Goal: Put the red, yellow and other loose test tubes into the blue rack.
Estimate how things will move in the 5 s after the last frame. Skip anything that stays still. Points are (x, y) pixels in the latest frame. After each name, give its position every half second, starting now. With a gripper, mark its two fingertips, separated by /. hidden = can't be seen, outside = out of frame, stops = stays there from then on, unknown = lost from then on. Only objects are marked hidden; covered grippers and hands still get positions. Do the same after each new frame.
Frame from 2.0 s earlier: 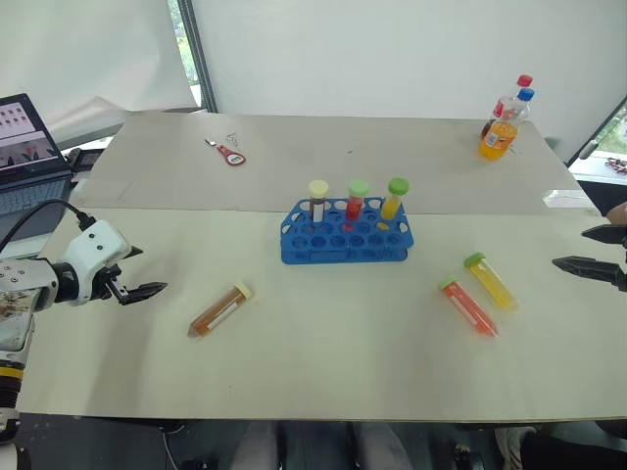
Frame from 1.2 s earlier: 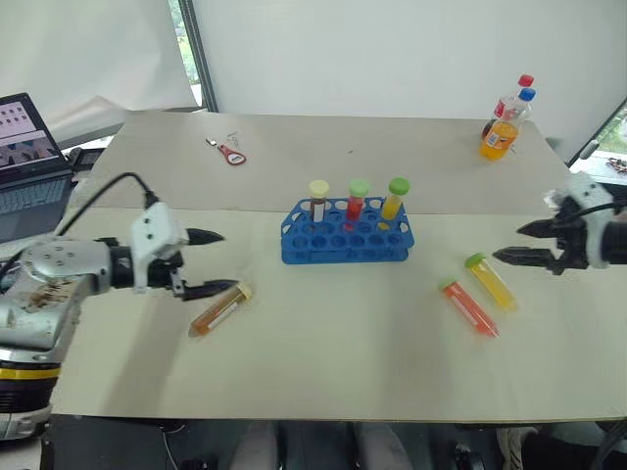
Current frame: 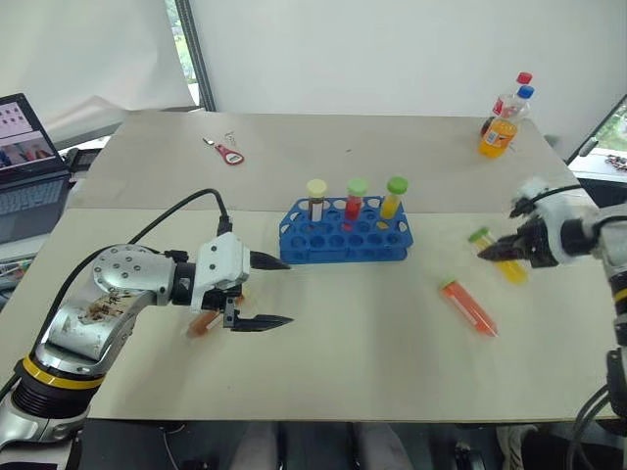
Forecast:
yellow test tube with green cap: (499, 256) (415, 209) (394, 211) (390, 208) (392, 212) (388, 231) (391, 231) (397, 232) (397, 232) (397, 232) hidden
red test tube with green cap: (469, 307) (469, 307) (469, 307) hidden (462, 304) (462, 304) (463, 304) (466, 307) (466, 312) (388, 283) (360, 211)
left gripper: (294, 319)/(291, 267) (295, 299)/(285, 249) (299, 292)/(285, 243) (308, 289)/(293, 240) (315, 284)/(298, 236) (320, 282)/(302, 235) (320, 295)/(306, 246) (313, 345)/(313, 289) (315, 348)/(313, 292) (293, 311)/(281, 262) (286, 307)/(274, 260)
right gripper: (477, 255)/(498, 240) (399, 204)/(419, 193) (378, 203)/(401, 195) (379, 197)/(403, 195) (383, 201)/(405, 203) (368, 232)/(405, 226) (405, 261)/(439, 236) (448, 302)/(468, 267) (450, 312)/(469, 292) (377, 286)/(390, 273) (350, 209)/(371, 203)

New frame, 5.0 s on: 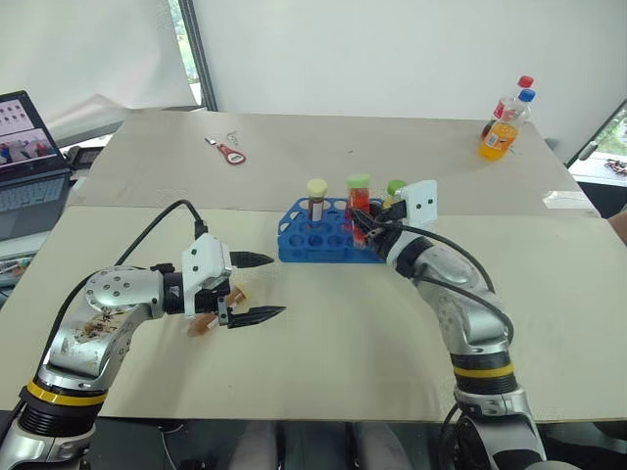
yellow test tube with green cap: hidden hidden (390, 231) (393, 231) (396, 232) (399, 232) (403, 233) stops
red test tube with green cap: (360, 211) (355, 210) (352, 217) (353, 225) (355, 229) (357, 232) (361, 232) stops
brown test tube with cream cap: (218, 310) (218, 310) (213, 313) (215, 312) (218, 311) (220, 309) (243, 274) (266, 238) (311, 218) (340, 211) (338, 213)
left gripper: (286, 307)/(274, 260) (293, 302)/(278, 255) (299, 283)/(280, 240) (282, 290)/(263, 251) (261, 303)/(244, 267) (242, 316)/(224, 285) (264, 278)/(251, 254) (285, 240)/(277, 223) (329, 215)/(315, 201) (359, 204)/(342, 192) (357, 206)/(339, 195)
right gripper: (350, 209)/(371, 203) (344, 207)/(365, 205) (341, 212)/(362, 212) (339, 244)/(358, 231) (338, 279)/(353, 248) (338, 311)/(351, 267) (359, 313)/(376, 271) (380, 314)/(402, 274) (389, 306)/(417, 268) (396, 306)/(427, 271) (398, 284)/(436, 254)

